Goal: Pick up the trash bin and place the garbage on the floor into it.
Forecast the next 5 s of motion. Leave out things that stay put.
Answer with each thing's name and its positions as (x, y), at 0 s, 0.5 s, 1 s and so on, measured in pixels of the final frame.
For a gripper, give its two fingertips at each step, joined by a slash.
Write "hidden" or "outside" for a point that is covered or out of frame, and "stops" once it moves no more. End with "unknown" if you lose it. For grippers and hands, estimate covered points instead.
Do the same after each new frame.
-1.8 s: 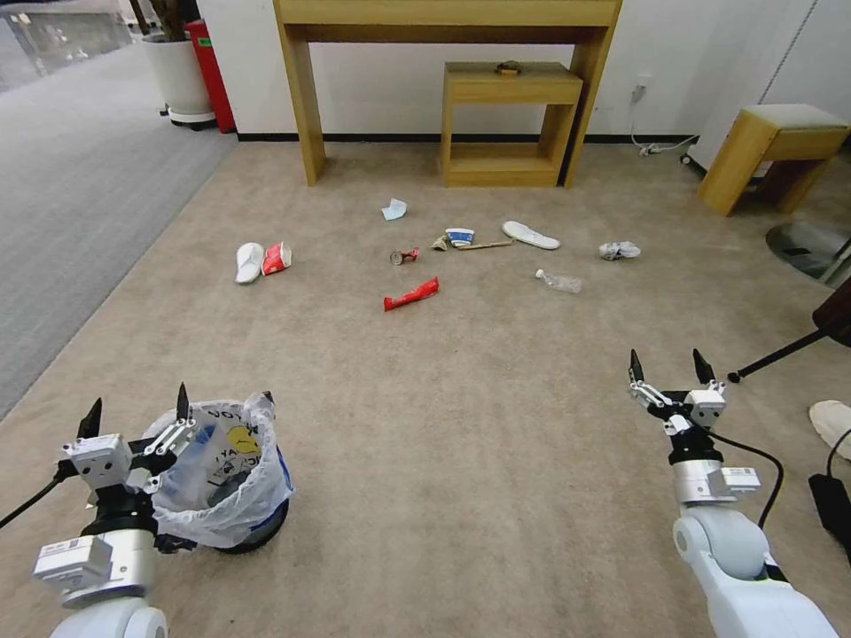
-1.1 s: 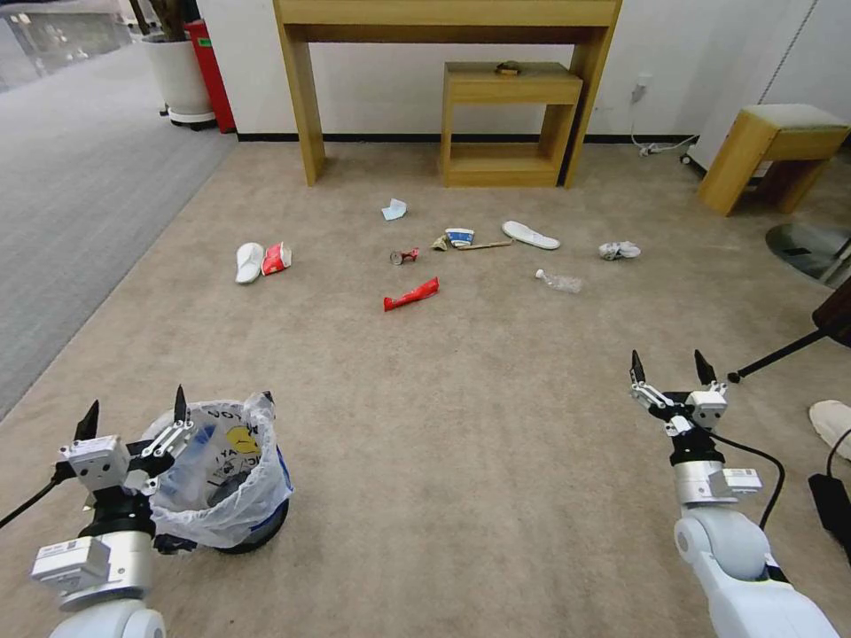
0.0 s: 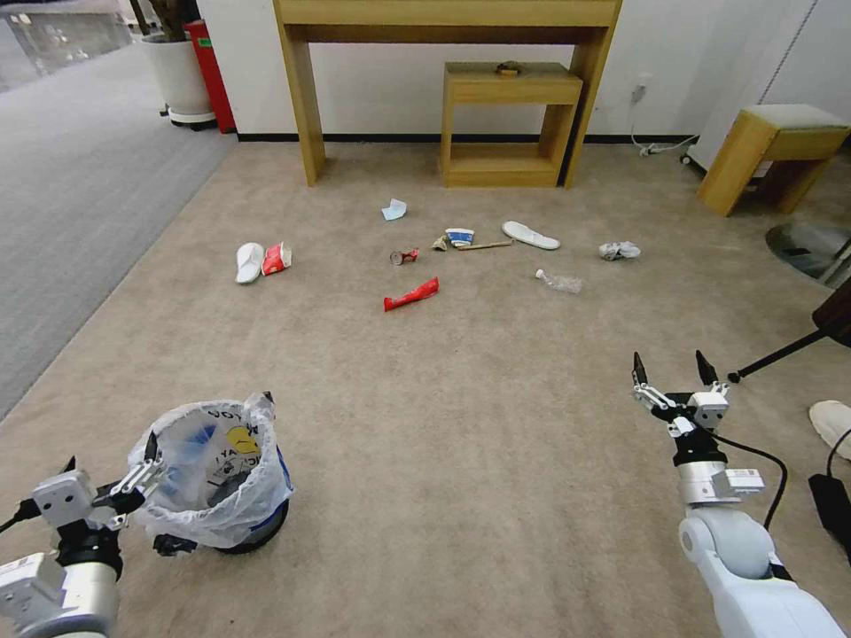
robot's left gripper: (77, 467)/(157, 440) (81, 470)/(159, 442) (92, 494)/(162, 464) (86, 495)/(155, 465) (92, 491)/(159, 460) (95, 501)/(160, 469) (76, 477)/(143, 448) (67, 481)/(134, 452) (63, 488)/(129, 459) (59, 496)/(126, 468) (66, 489)/(133, 462)
robot's right gripper: (698, 354)/(636, 356) (691, 358)/(630, 360) (686, 361)/(626, 363) (685, 361)/(625, 364) (685, 363)/(626, 366) (683, 365)/(624, 368) (682, 368)/(623, 371) (683, 369)/(624, 371) (679, 366)/(621, 367) (678, 365)/(619, 366) (683, 360)/(624, 361)

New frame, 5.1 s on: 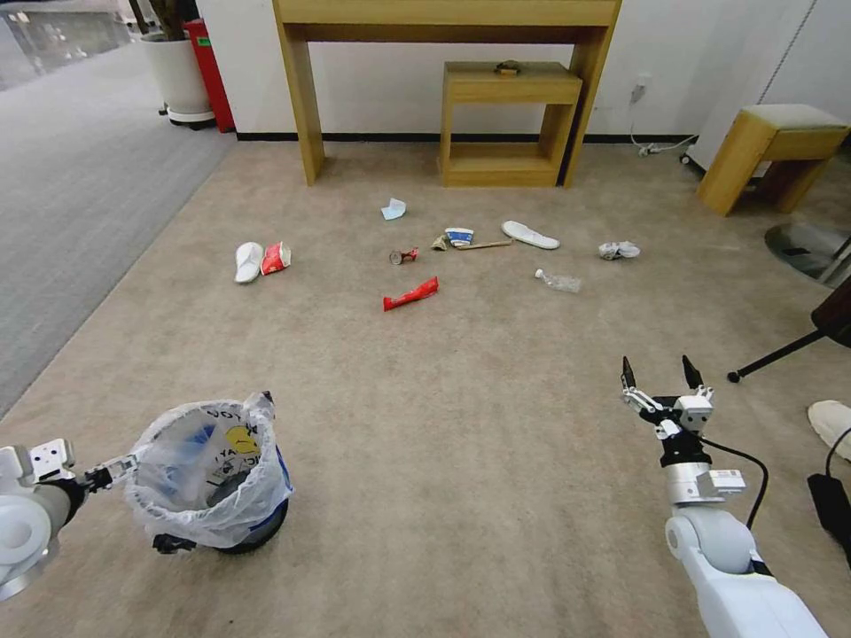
trash bin with white plastic liner: (211, 475) (211, 475) (211, 475) (211, 475) (210, 477) (207, 480) (205, 481) (203, 476) (202, 471) (199, 466) (196, 460)
robot's left gripper: (73, 487)/(139, 460) (82, 479)/(147, 453) (99, 493)/(159, 464) (122, 503)/(178, 474) (122, 506)/(178, 477) (131, 508)/(168, 489) (145, 505)/(152, 501) (143, 505)/(144, 504) (144, 492)/(144, 492) (140, 482)/(140, 482) (138, 481)/(138, 481)
robot's right gripper: (686, 358)/(626, 359) (692, 349)/(631, 351) (693, 353)/(632, 355) (691, 354)/(631, 356) (689, 357)/(629, 358) (687, 358)/(627, 360) (679, 361)/(620, 362) (671, 364)/(613, 365) (665, 360)/(605, 365) stops

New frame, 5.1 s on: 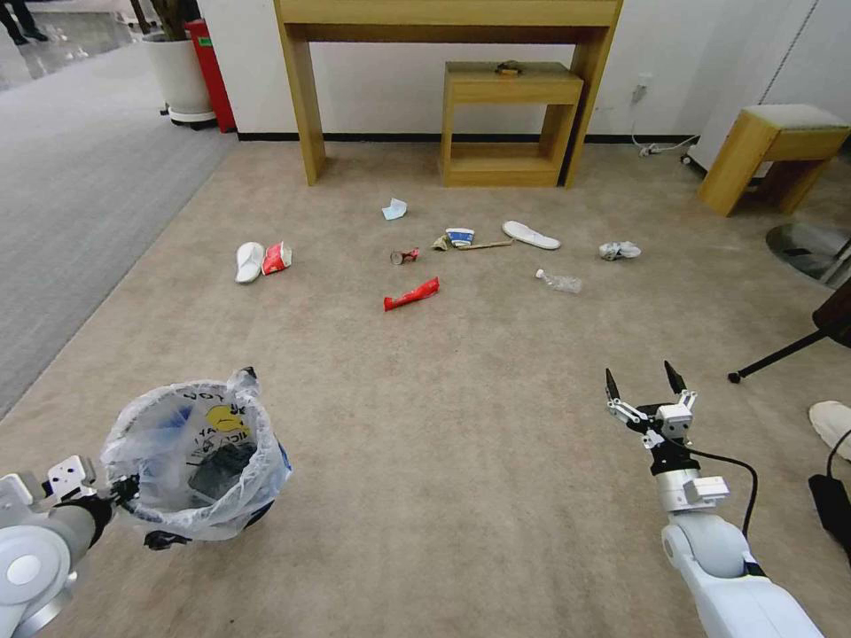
long red snack wrapper: (412, 294) (412, 294) (414, 294) (427, 294) (436, 294) (452, 294) (471, 294) (499, 294) (528, 294) (535, 298) (539, 307)
robot's right gripper: (667, 365)/(608, 373) (662, 373)/(604, 381) (654, 374)/(596, 383) (652, 374)/(595, 384) (650, 375)/(593, 384) (647, 375)/(592, 384) (643, 375)/(591, 383) (639, 377)/(589, 385) stops

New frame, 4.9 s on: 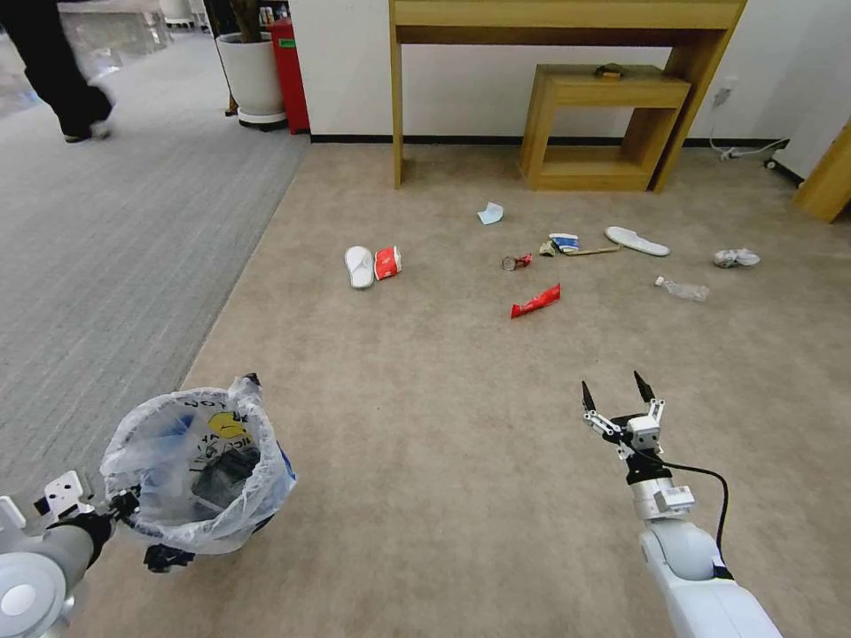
long red snack wrapper: (537, 302) (550, 340) (566, 392) (579, 448) (586, 469) (593, 491) (598, 504) (601, 508) stops
robot's right gripper: (636, 375)/(584, 385) (635, 375)/(583, 384) (634, 375)/(582, 385) (634, 375)/(581, 385) (635, 377)/(580, 387) (634, 377)/(579, 387) (633, 379)/(578, 388) (640, 376)/(584, 382) (656, 382)/(601, 384) (668, 415)/(613, 414) (671, 448)/(615, 451)

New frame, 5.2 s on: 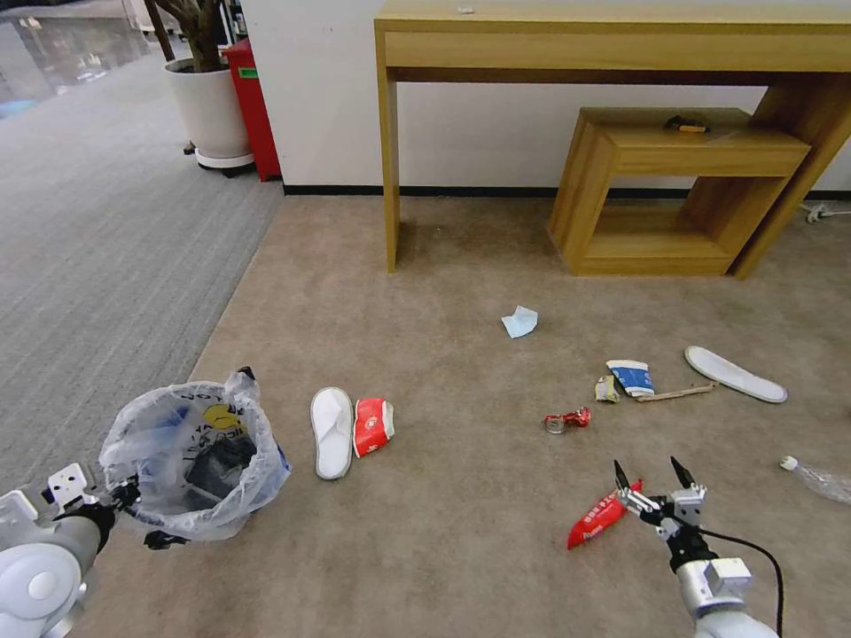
trash bin with white plastic liner: (194, 459) (194, 458) (193, 458) (198, 458) (202, 454) (205, 452) (207, 451) (210, 451) stops
robot's left gripper: (138, 480)/(138, 480) (138, 477)/(138, 477) (137, 477)/(138, 477) (142, 477)/(142, 477) (146, 475)/(146, 475) (150, 471)/(150, 471) (151, 471)/(151, 471) (154, 470)/(154, 470) (154, 473)/(154, 473) stops
robot's right gripper: (672, 455)/(616, 458) (662, 493)/(606, 498) (666, 529)/(609, 533) (657, 556)/(601, 557) (620, 556)/(569, 560) (609, 551)/(560, 555) (610, 545)/(562, 549) (598, 540)/(552, 543) (597, 523)/(551, 525) (611, 516)/(566, 515) (618, 529)/(572, 526)

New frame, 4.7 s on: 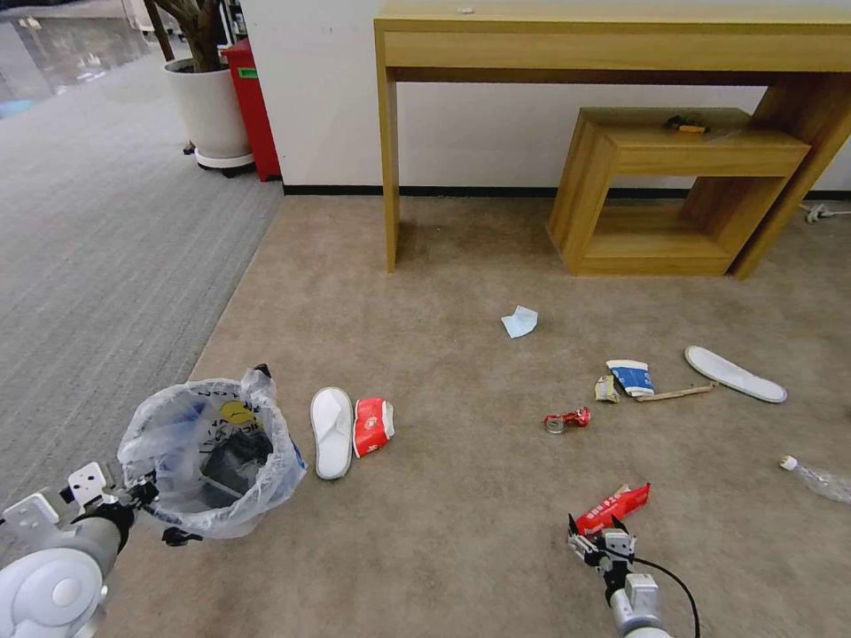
robot's right gripper: (612, 517)/(570, 517) (622, 538)/(575, 532) (606, 548)/(561, 536) (583, 545)/(539, 533) (589, 540)/(546, 528) (597, 529)/(554, 517) (603, 537)/(560, 524) (592, 533)/(564, 525) (584, 527)/(557, 521) stops

